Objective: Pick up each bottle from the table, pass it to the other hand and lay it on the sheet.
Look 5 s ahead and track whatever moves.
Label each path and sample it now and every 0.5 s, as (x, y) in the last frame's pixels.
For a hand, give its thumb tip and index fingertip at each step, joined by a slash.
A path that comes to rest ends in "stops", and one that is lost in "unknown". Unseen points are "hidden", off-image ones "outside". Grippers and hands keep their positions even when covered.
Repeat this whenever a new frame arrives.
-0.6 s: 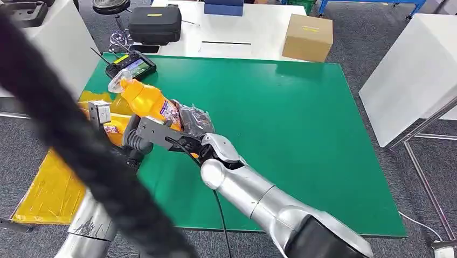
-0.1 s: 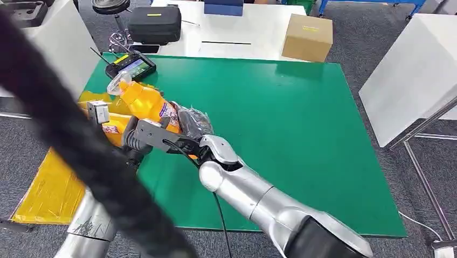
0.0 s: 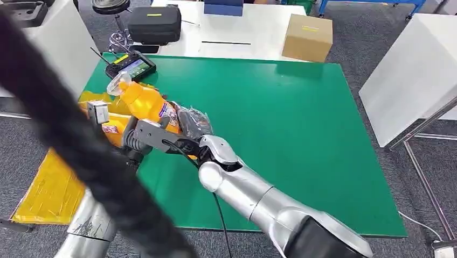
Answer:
orange drink bottle: (159, 120) (158, 122) (157, 124) (158, 124) (159, 126) (158, 127) (157, 128) (157, 128) (157, 129) (157, 129) (150, 121)
left robot hand: (164, 123)/(161, 96) (163, 121)/(163, 99) (161, 118)/(164, 101) (161, 113)/(163, 98) (163, 114)/(166, 99) (163, 115)/(166, 100) (163, 116)/(166, 101) (162, 116)/(165, 101) (161, 116)/(164, 101) (159, 116)/(162, 100) (149, 112)/(152, 93)
right robot hand: (151, 125)/(164, 104) (149, 126)/(163, 104) (148, 128)/(162, 104) (147, 129)/(164, 103) (146, 131)/(170, 104) (145, 133)/(170, 105) (144, 134)/(169, 107) stops

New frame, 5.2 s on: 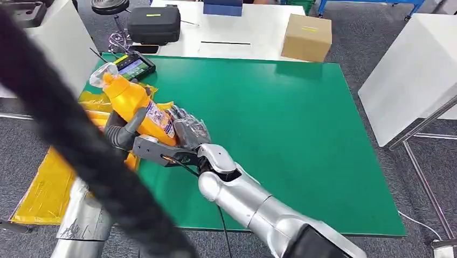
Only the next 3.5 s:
orange drink bottle: (146, 116) (131, 115) (114, 127) (94, 123) (77, 123) (60, 123) (70, 129) (87, 136)
left robot hand: (144, 109)/(146, 89) (125, 107)/(126, 87) (103, 118)/(87, 91) (74, 123)/(77, 96) (63, 120)/(58, 95) (51, 118)/(38, 93) (75, 130)/(68, 100) (107, 146)/(111, 110)
right robot hand: (143, 137)/(166, 109) (146, 134)/(165, 105) (181, 115)/(196, 78) (239, 115)/(256, 80) (244, 129)/(260, 95) (250, 143)/(264, 111) (242, 146)/(254, 114) (231, 146)/(241, 115)

